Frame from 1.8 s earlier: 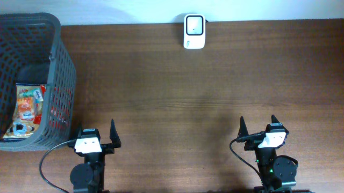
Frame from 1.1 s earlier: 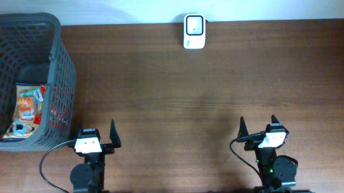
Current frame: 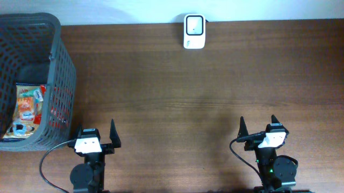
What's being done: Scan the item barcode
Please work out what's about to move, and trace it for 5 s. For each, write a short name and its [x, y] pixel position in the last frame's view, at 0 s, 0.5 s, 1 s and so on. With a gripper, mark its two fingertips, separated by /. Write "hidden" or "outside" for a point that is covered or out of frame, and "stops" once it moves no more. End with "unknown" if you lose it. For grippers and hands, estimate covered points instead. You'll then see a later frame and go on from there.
robot's left gripper: [81, 124]/[110, 120] [81, 124]/[110, 120] [81, 124]/[110, 120] [81, 124]/[110, 120] [81, 124]/[110, 120] [81, 124]/[110, 120] [88, 112]/[120, 118] [74, 109]/[111, 114] [68, 81]/[105, 86] [55, 80]/[94, 81] [31, 56]/[71, 49]

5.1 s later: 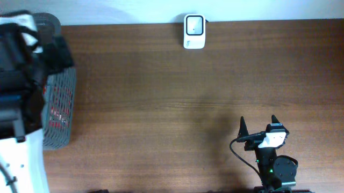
robot's left gripper: [16, 53]/[56, 42] outside outside/[17, 64] outside/[23, 80] [14, 105]/[39, 89] [23, 108]/[42, 98] [26, 106]/[37, 99] [29, 103]/[32, 102] [16, 111]/[42, 97] [18, 114]/[34, 105] [29, 112]/[29, 112]

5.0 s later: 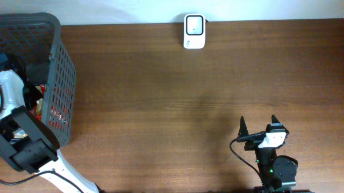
orange tissue pack: hidden [17, 92] [72, 57] [131, 60] [185, 92] [189, 94] stops
robot's left gripper: [29, 112]/[29, 112] [20, 91]/[20, 91] [35, 42]/[35, 42] [154, 58]/[154, 58] [179, 84]/[186, 85] [150, 54]/[165, 56] [51, 25]/[89, 17] outside/[17, 50] [22, 97]/[45, 80] [34, 107]/[53, 92] [39, 115]/[57, 102]

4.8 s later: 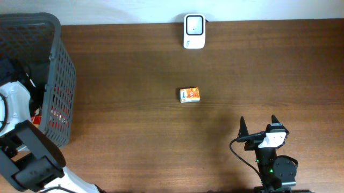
red Hacks candy bag: [48, 106] [48, 106] [46, 105] [48, 107] [48, 107] [46, 103] [36, 89] [23, 70] [75, 87] [114, 109] [114, 109]
robot's left gripper: [36, 113]/[55, 99] [44, 114]/[55, 105] [47, 106]/[47, 106] [34, 116]/[56, 100] [48, 114]/[56, 108] [51, 111]/[51, 111] [29, 87]/[29, 87] outside [77, 43]/[77, 43] [130, 53]/[137, 54] [115, 80]/[132, 81]

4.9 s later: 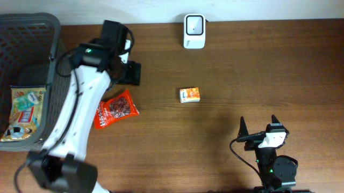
orange tissue pack: [190, 95] [190, 95] [190, 95] [194, 96] [200, 98] stops
red Hacks candy bag: [114, 109] [114, 109] [114, 109] [134, 106] [159, 101] [169, 99] stops
robot's left gripper: [111, 76]/[135, 78] [116, 93]/[133, 95] [116, 107]/[134, 109] [121, 108]/[138, 109] [164, 94]/[180, 97] [166, 79]/[186, 85] [96, 37]/[127, 39] outside/[34, 47] [5, 95]/[30, 76] [21, 109]/[37, 96] [18, 113]/[32, 100]

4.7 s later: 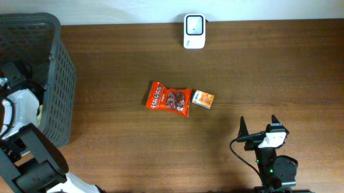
teal tissue pack: hidden hidden hidden hidden hidden hidden [130, 58] [179, 81] [190, 81] stops
robot's left gripper: [21, 111]/[36, 97] [19, 115]/[34, 102] [22, 110]/[31, 102] [27, 112]/[41, 98] [24, 97]/[26, 95] [24, 53]/[27, 51] [143, 60]/[146, 60] [169, 84]/[187, 86] [151, 61]/[178, 64] [50, 60]/[88, 51] outside/[38, 52]

